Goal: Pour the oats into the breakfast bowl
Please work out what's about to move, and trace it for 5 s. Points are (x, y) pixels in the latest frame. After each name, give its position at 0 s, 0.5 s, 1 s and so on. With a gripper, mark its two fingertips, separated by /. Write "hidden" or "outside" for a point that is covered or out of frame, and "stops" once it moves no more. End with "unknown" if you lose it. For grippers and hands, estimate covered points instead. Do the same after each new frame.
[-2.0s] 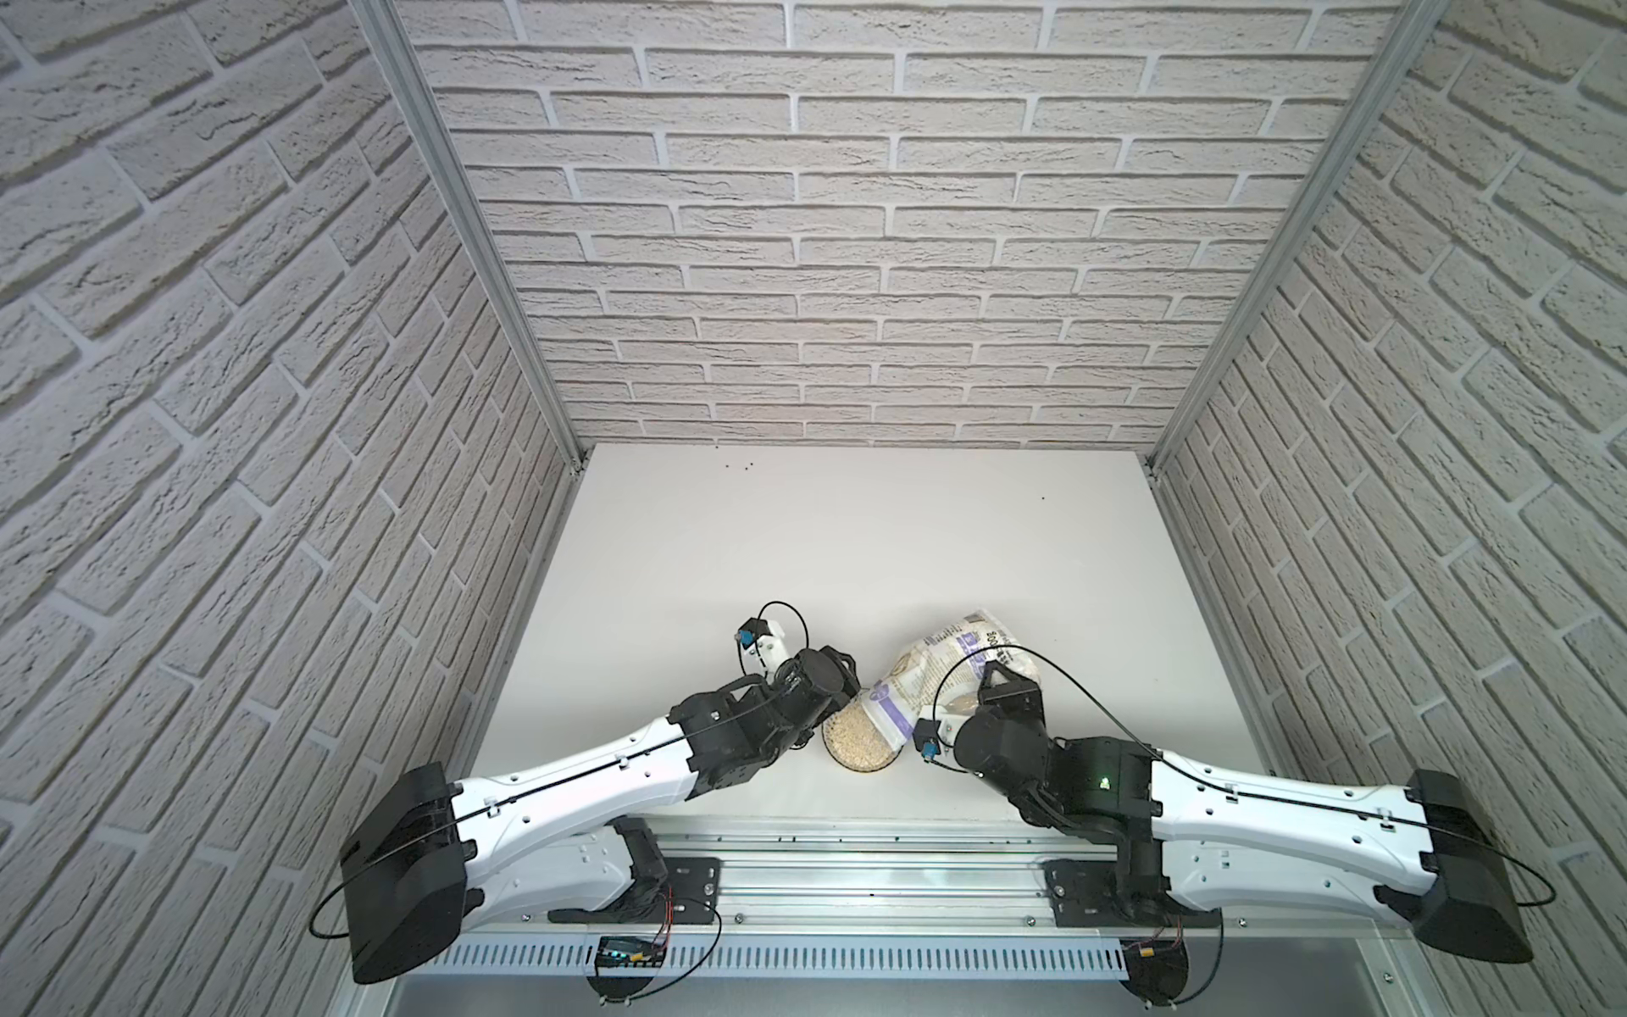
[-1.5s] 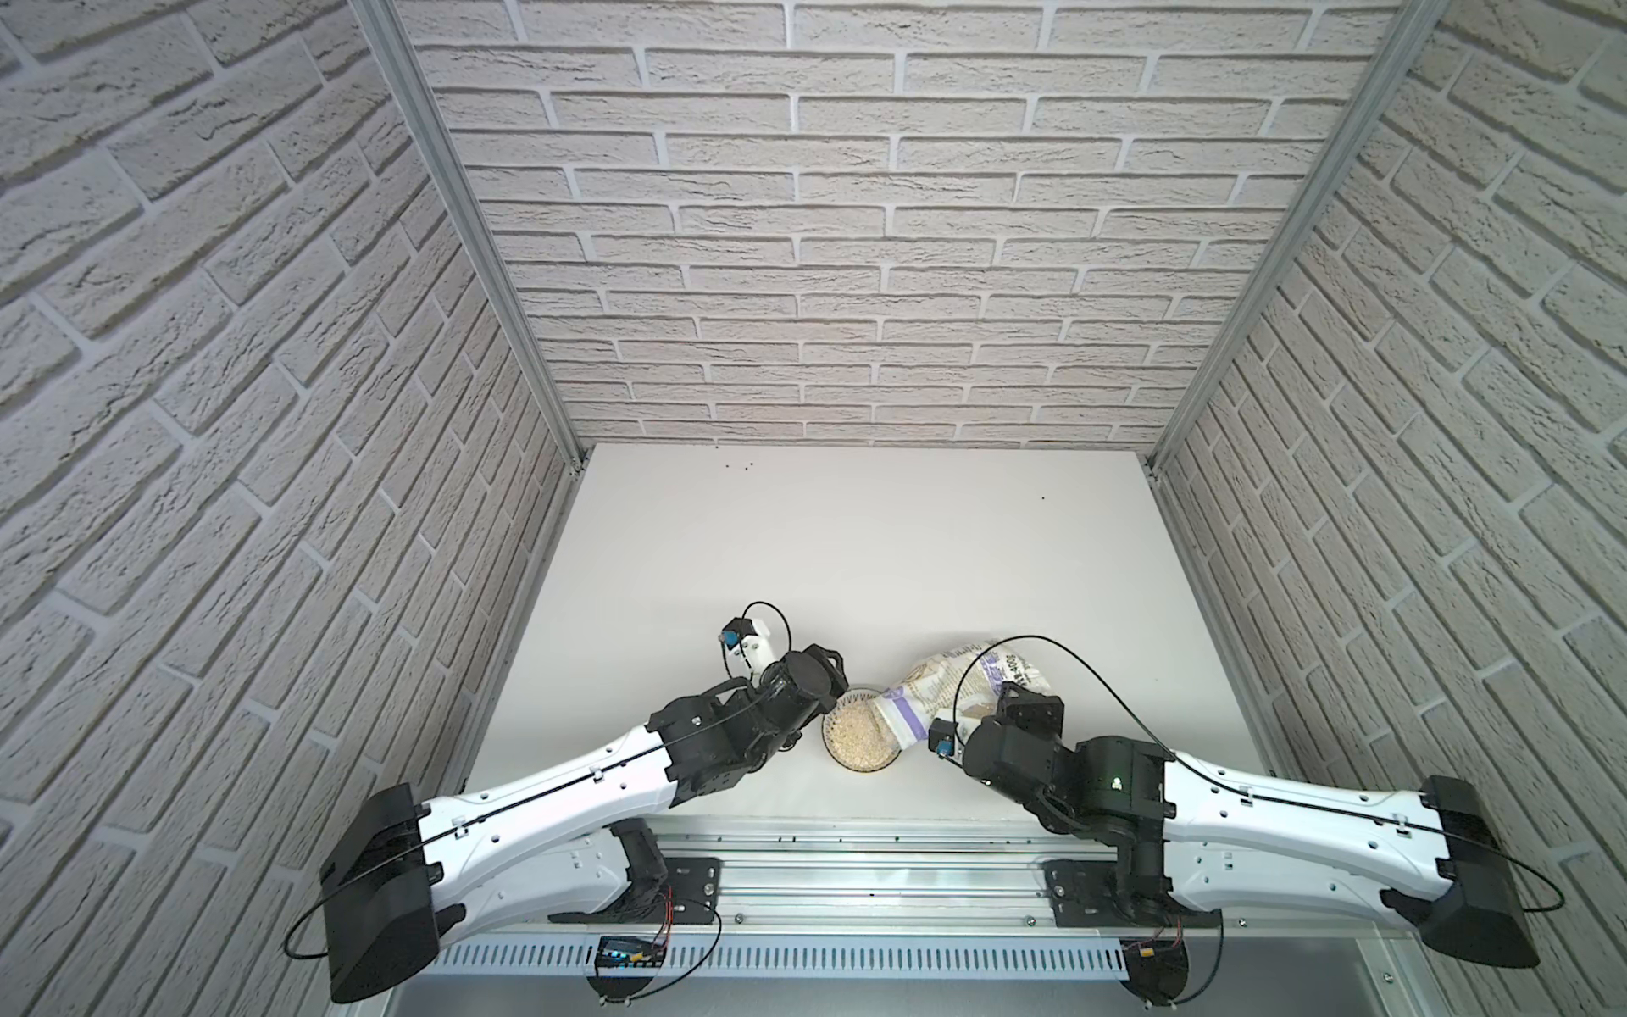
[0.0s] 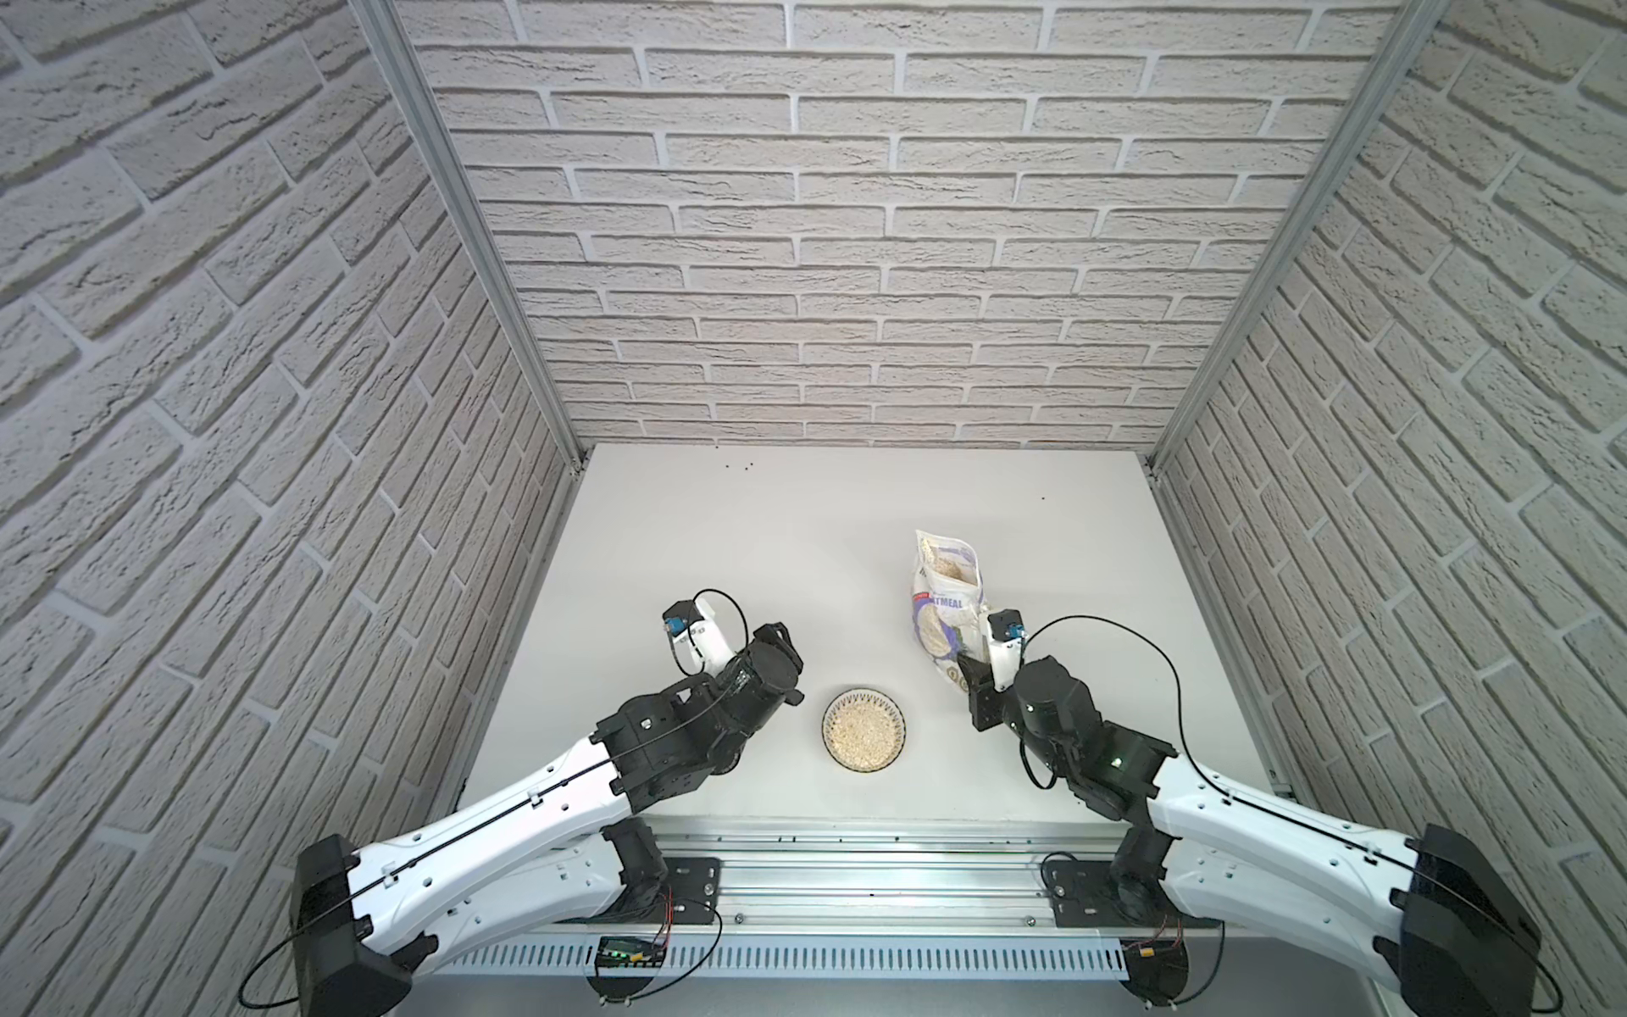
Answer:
white and purple oats bag: (951, 613) (954, 620) (958, 627) (961, 633) (958, 636) (961, 641) (968, 647) (974, 654) (981, 661) stops
robot's right gripper: (957, 658)/(973, 652) (947, 663)/(962, 658) (961, 652)/(1010, 646) (969, 633)/(1035, 619) (976, 600)/(1048, 579) (940, 610)/(1002, 588) (959, 626)/(1000, 610) (983, 626)/(985, 626) (991, 648)/(1019, 643) (991, 626)/(993, 625) (980, 622)/(1006, 617)

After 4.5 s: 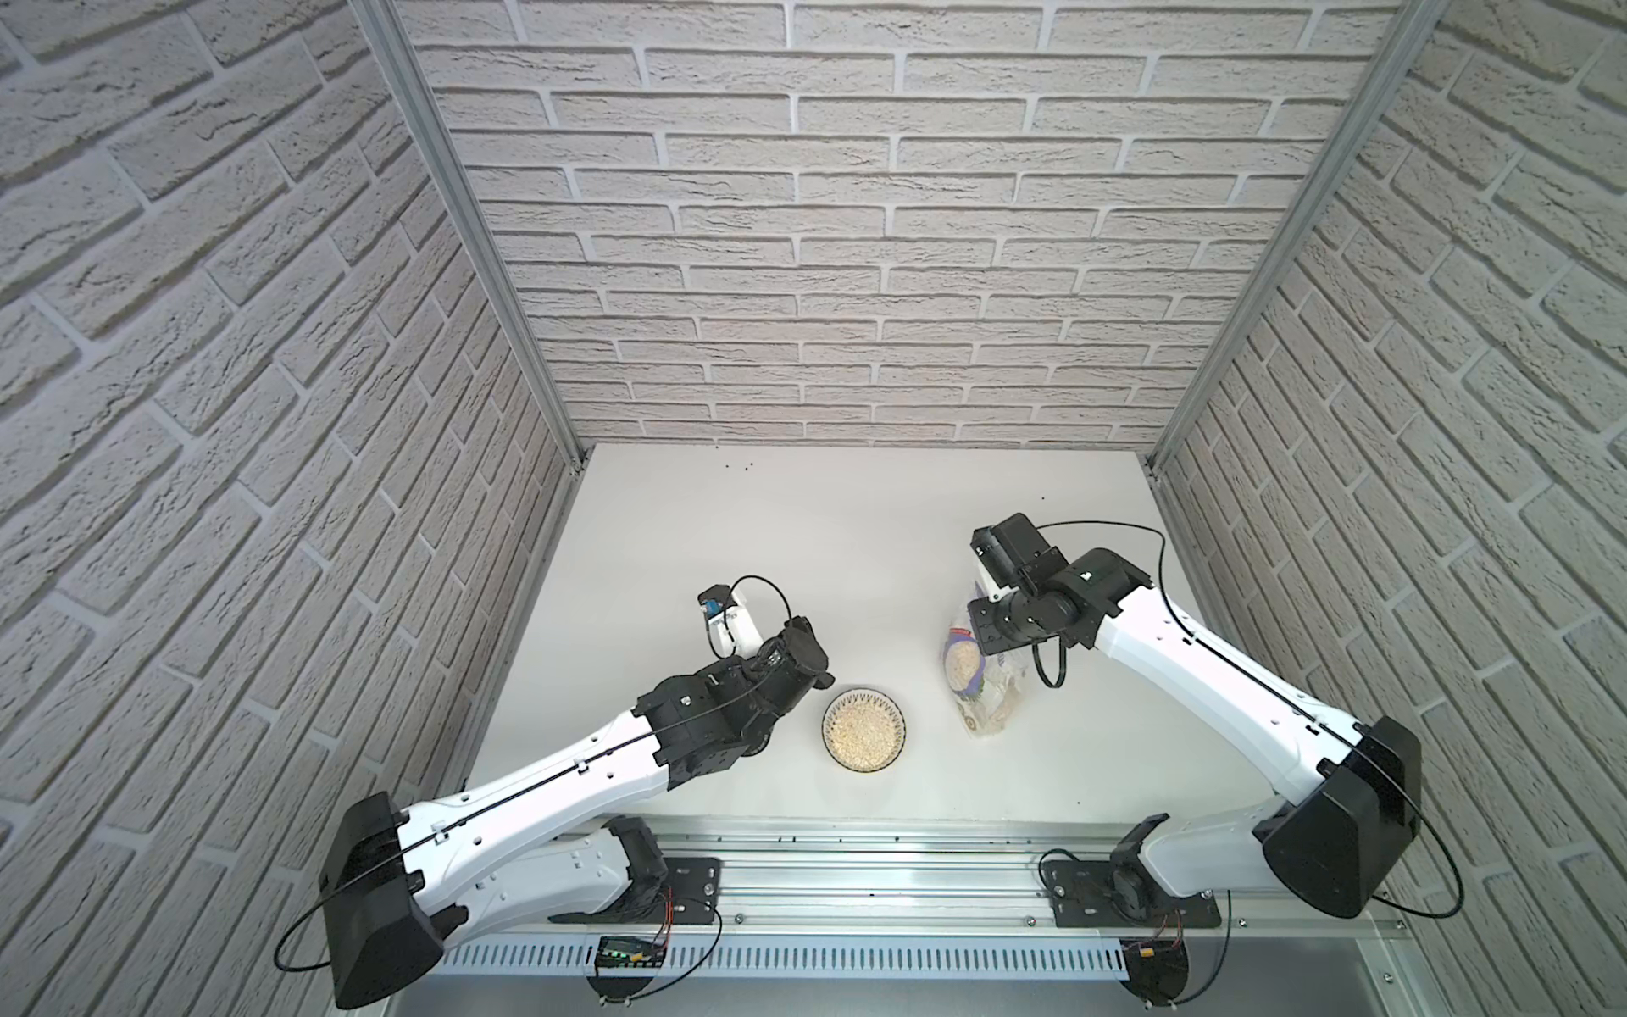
robot's right gripper: (991, 626)/(993, 625) (980, 622)/(1006, 617) (981, 605)/(983, 604) (976, 588)/(993, 586) (985, 586)/(987, 586) (980, 608)/(1012, 606) (997, 625)/(1000, 625) (991, 630)/(1020, 624) (1008, 672)/(1031, 667) (1005, 664)/(1025, 660) (985, 636)/(1008, 632)

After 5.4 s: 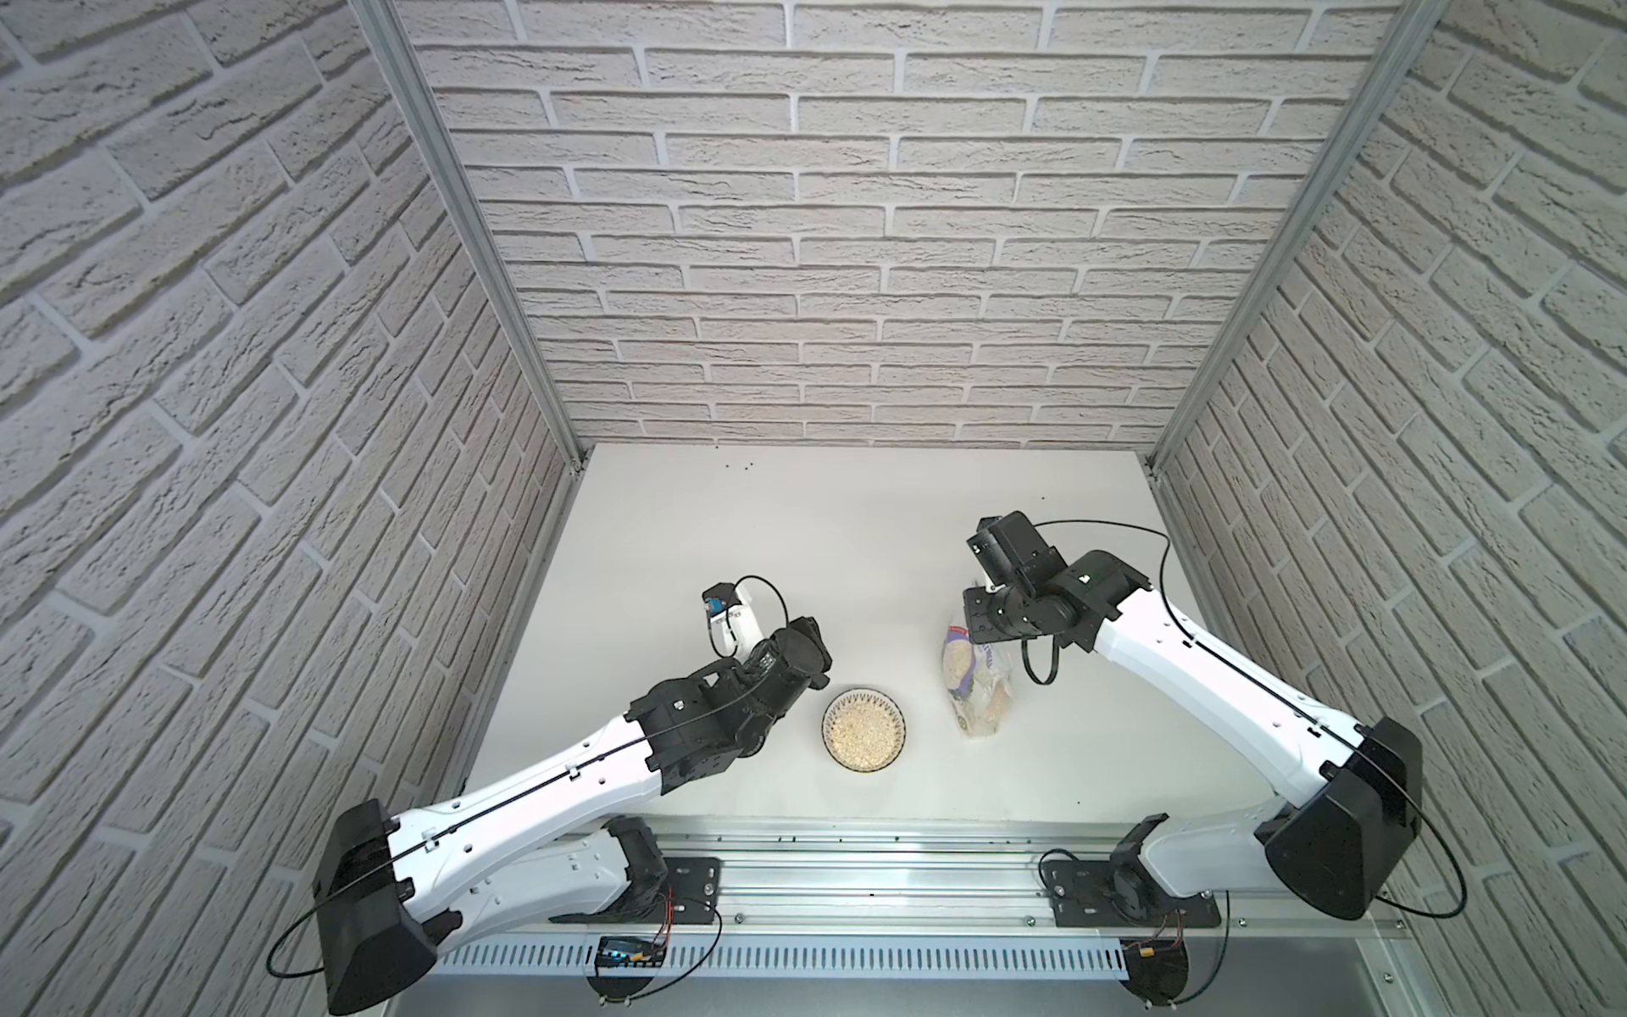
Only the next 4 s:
robot's left gripper: (770, 649)/(815, 622) (807, 645)/(856, 632) (867, 655)/(914, 665) (882, 659)/(930, 683) (792, 594)/(859, 617) (620, 566)/(688, 549) (597, 615)/(659, 598) (611, 598)/(669, 584) (617, 594)/(676, 582)
robot's right gripper: (983, 614)/(985, 614) (976, 588)/(980, 588) (968, 583)/(983, 582) (950, 574)/(1004, 574) (1041, 576)/(1113, 590) (1069, 572)/(1140, 583) (1059, 603)/(1123, 608) (1040, 593)/(1101, 592) (1047, 590)/(1106, 595)

